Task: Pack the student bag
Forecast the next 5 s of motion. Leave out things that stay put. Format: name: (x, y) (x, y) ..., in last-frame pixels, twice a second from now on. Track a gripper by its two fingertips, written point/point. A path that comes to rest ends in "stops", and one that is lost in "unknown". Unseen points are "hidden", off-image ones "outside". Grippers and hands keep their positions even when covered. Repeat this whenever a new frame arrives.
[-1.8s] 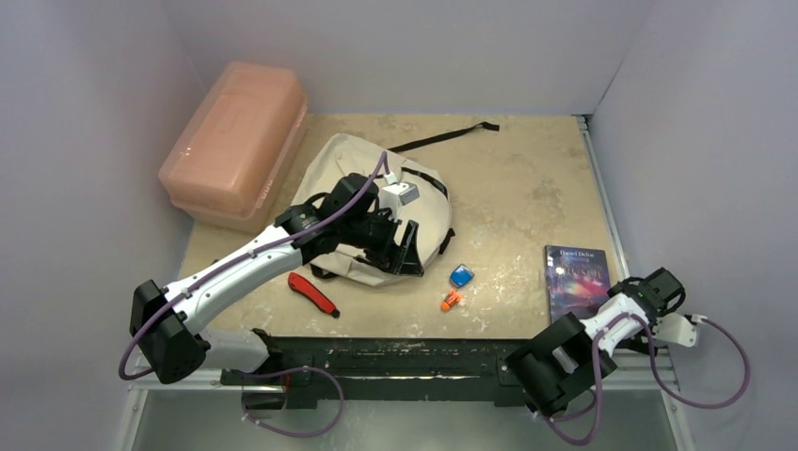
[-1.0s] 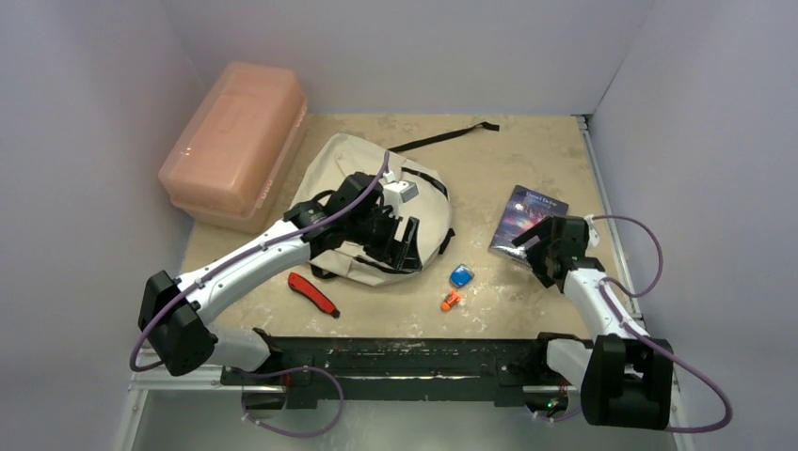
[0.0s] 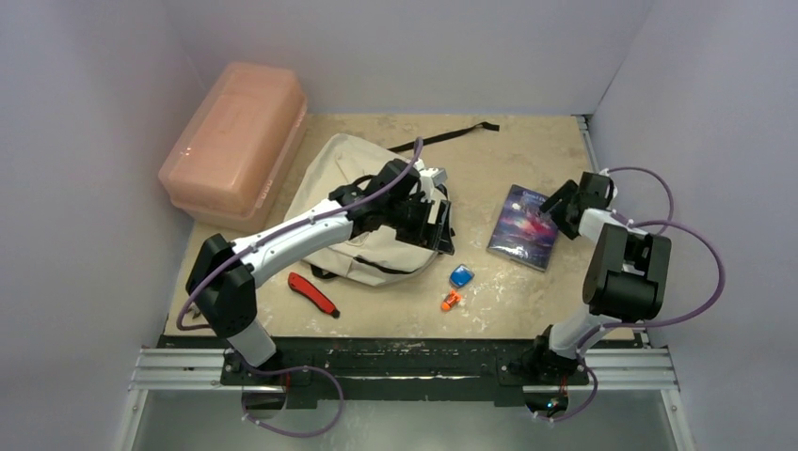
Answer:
dark purple book: (525, 228) (500, 226) (482, 223) (473, 218) (469, 218) (475, 216) hidden hidden (454, 208) (436, 229) (419, 248)
robot's left gripper: (431, 245)/(453, 251) (457, 215)/(478, 221) (455, 216)/(477, 222) (452, 215)/(475, 227) (460, 231)/(485, 252) (472, 231)/(497, 256) (473, 229)/(486, 245) (479, 223)/(482, 226) (469, 212)/(472, 215) (386, 217)/(389, 217) (388, 227)/(390, 227)
robot's right gripper: (542, 208)/(558, 224) (511, 211)/(525, 222) (506, 217)/(511, 220) (498, 205)/(500, 208) (494, 202)/(496, 205) (492, 203)/(494, 206) (488, 205)/(491, 208) (499, 179)/(515, 192) (521, 154)/(549, 168) (470, 186)/(487, 191) (437, 233)/(442, 230)

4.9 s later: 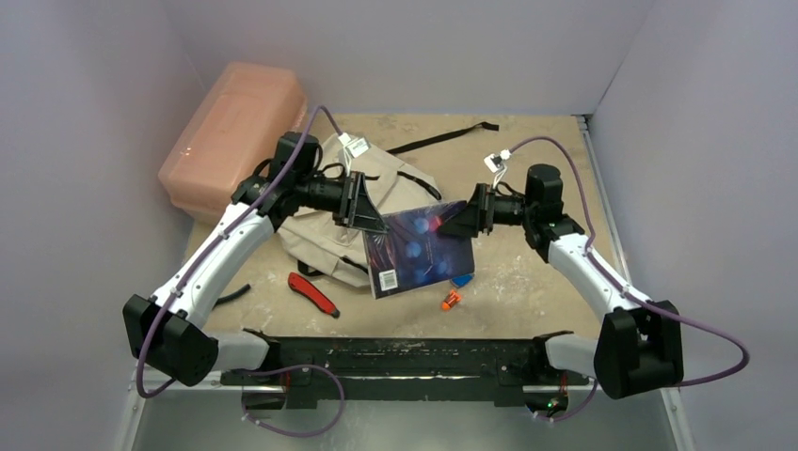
dark purple book: (419, 249) (417, 237) (405, 224) (386, 212) (377, 210) (385, 225) (384, 233) (393, 212) (402, 190) (403, 185) (405, 200)
robot's left gripper: (389, 228)/(390, 228) (380, 212)/(381, 212) (372, 211)/(375, 212) (340, 217)/(344, 221) (347, 225)/(349, 230) (355, 237)/(357, 242) (354, 233)/(360, 257) (324, 185)/(360, 206) (355, 205)/(367, 184) (378, 186)/(378, 184) (377, 194)/(377, 192)
robot's right gripper: (439, 228)/(445, 226) (438, 235)/(437, 233) (429, 222)/(435, 222) (439, 176)/(453, 193) (407, 186)/(420, 215) (393, 208)/(401, 228) (397, 225)/(399, 230) (419, 188)/(420, 191) (444, 170)/(443, 173) (442, 173)/(440, 179) (436, 213)/(434, 213)

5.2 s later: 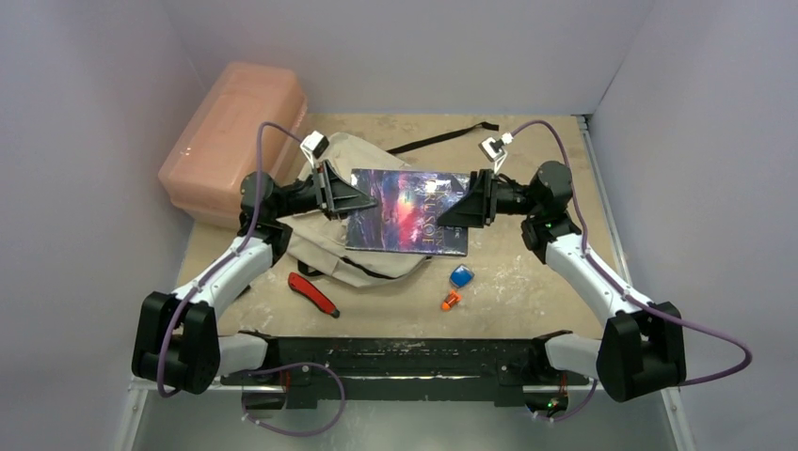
dark purple book: (408, 212) (405, 212) (423, 199) (494, 183) (554, 186) (533, 199) (477, 217) (438, 218) hidden hidden hidden
robot's left gripper: (377, 203)/(376, 201) (376, 201)/(376, 200) (363, 190)/(371, 183) (350, 228)/(379, 227) (411, 246)/(434, 262) (411, 247)/(411, 248) (379, 195)/(379, 195) (383, 202)/(383, 202) (390, 211)/(390, 211) stops
robot's right gripper: (438, 219)/(434, 217) (437, 225)/(433, 224) (429, 221)/(429, 222) (494, 188)/(498, 191) (558, 195)/(563, 199) (533, 213)/(538, 216) (477, 230)/(481, 232) (435, 236)/(437, 239) (389, 218)/(391, 221) (374, 211)/(391, 221) (389, 233)/(391, 235)

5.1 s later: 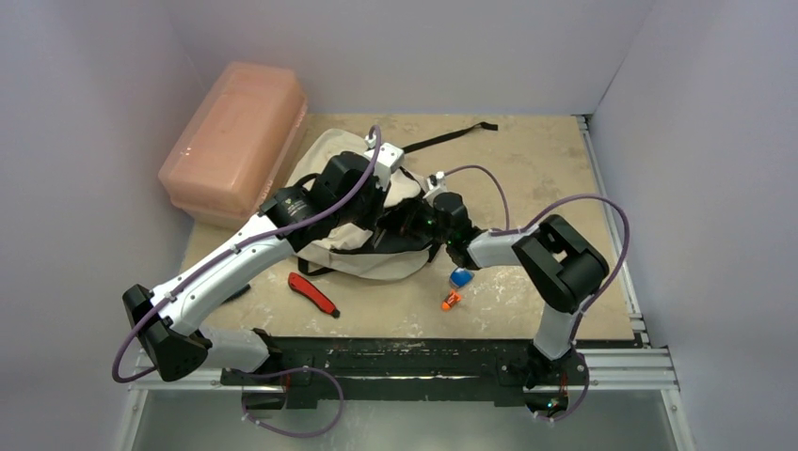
robot's left gripper: (384, 212)/(384, 212) (384, 212)/(384, 212) (383, 218)/(383, 218) (387, 242)/(387, 242) (390, 259)/(391, 259) (367, 236)/(388, 242) (351, 229)/(374, 233) (343, 228)/(366, 232) (344, 228)/(366, 230) (371, 187)/(395, 185) (386, 182)/(387, 182)
robot's right gripper: (379, 222)/(380, 223) (389, 215)/(399, 220) (430, 211)/(441, 218) (437, 190)/(447, 194) (414, 164)/(428, 163) (394, 170)/(404, 163) (395, 180)/(404, 168) (396, 183)/(399, 177) (406, 174)/(406, 174) (411, 176)/(411, 176) (435, 183)/(435, 183)

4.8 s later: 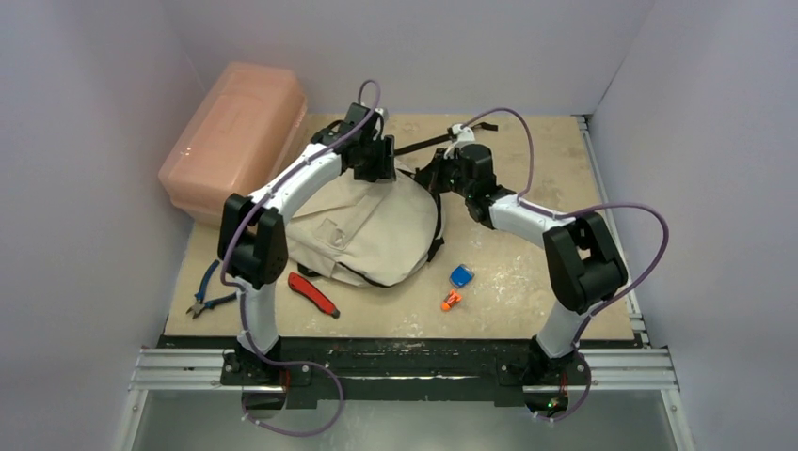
robot's left gripper: (380, 179)/(395, 178) (386, 180)/(386, 180) (390, 180)/(394, 179) (373, 191)/(392, 190) (389, 203)/(411, 207) (389, 181)/(411, 189) (398, 186)/(398, 186) (394, 178)/(394, 178) (389, 171)/(403, 173) (377, 212)/(397, 213) (425, 262)/(443, 264)
robot's right gripper: (417, 174)/(417, 174) (455, 199)/(455, 199) (461, 238)/(461, 238) (444, 203)/(461, 202) (447, 214)/(465, 211) (447, 220)/(453, 219) (450, 221)/(450, 221) (452, 240)/(452, 240) (435, 264)/(438, 264) (440, 241)/(453, 243) (436, 238)/(441, 241)

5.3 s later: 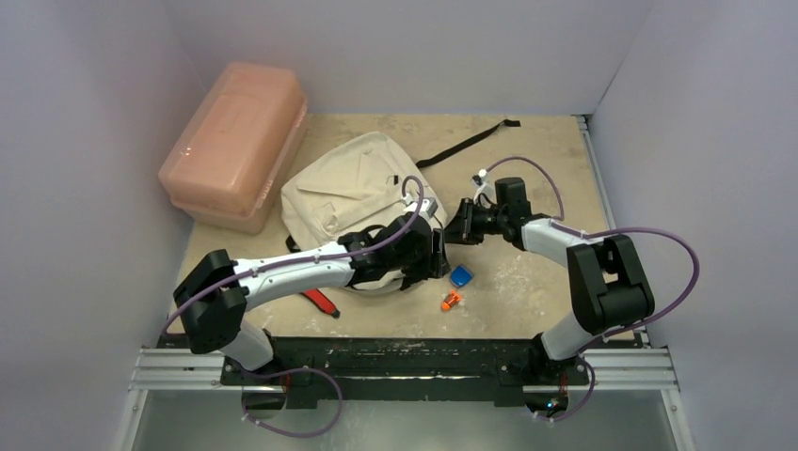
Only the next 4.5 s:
beige backpack: (365, 213) (366, 213) (367, 213) (367, 213) (368, 212) (377, 209) (386, 205) stops
robot's left gripper: (434, 267)/(449, 269) (437, 267)/(450, 265) (445, 257)/(458, 253) (446, 252)/(458, 248) (453, 244)/(453, 244) (442, 267)/(442, 267) (415, 285)/(415, 285) (429, 284)/(429, 284) (424, 283)/(424, 283) (393, 268)/(393, 268)
robot's right gripper: (437, 239)/(438, 240) (437, 235)/(437, 235) (443, 229)/(443, 229) (442, 230)/(442, 230) (443, 230)/(443, 230) (457, 223)/(457, 223) (469, 190)/(470, 190) (450, 239)/(466, 245) (441, 248)/(441, 248) (443, 247)/(443, 247)

